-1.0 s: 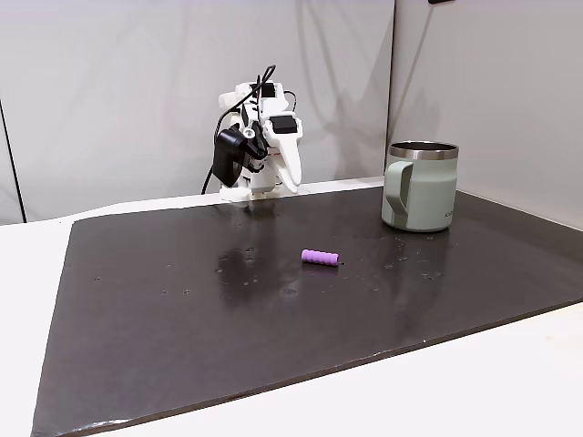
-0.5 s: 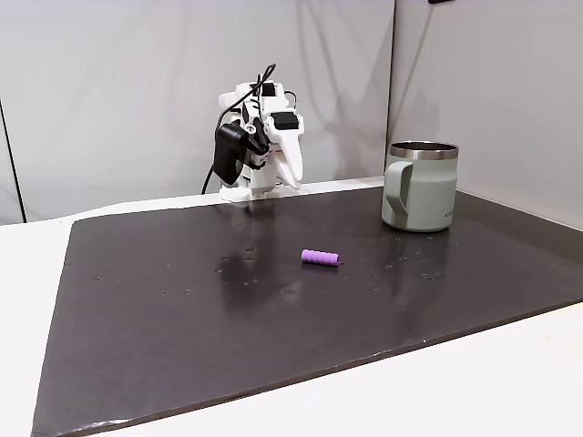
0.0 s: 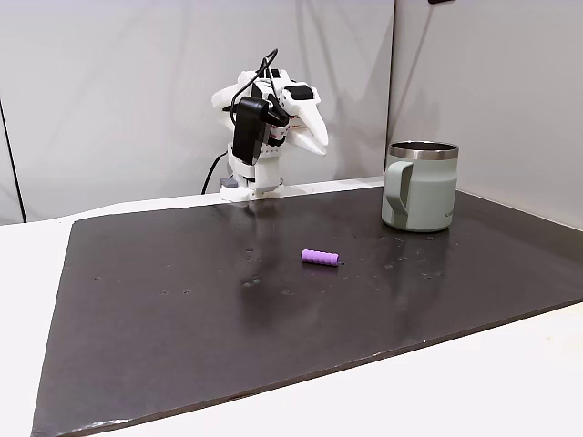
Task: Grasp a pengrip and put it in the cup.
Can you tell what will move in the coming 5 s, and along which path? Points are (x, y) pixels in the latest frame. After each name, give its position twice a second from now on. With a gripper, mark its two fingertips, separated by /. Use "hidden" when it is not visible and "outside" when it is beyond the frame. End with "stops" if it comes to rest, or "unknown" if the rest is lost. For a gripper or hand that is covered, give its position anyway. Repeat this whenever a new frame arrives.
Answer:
purple pen grip: (320, 258) (320, 258) (320, 258) (320, 258) (320, 258) (320, 258) (320, 258) (320, 257) (321, 251) (326, 220) (373, 170)
white robot gripper: (326, 145)/(324, 154) (350, 120)/(349, 130) (358, 165)/(358, 172) (353, 204)/(354, 207) (334, 237)/(339, 233) (301, 254)/(318, 241) (302, 264)/(318, 248) (311, 270)/(323, 254) (317, 259)/(322, 251) (323, 229)/(328, 221) (373, 176)/(372, 171)

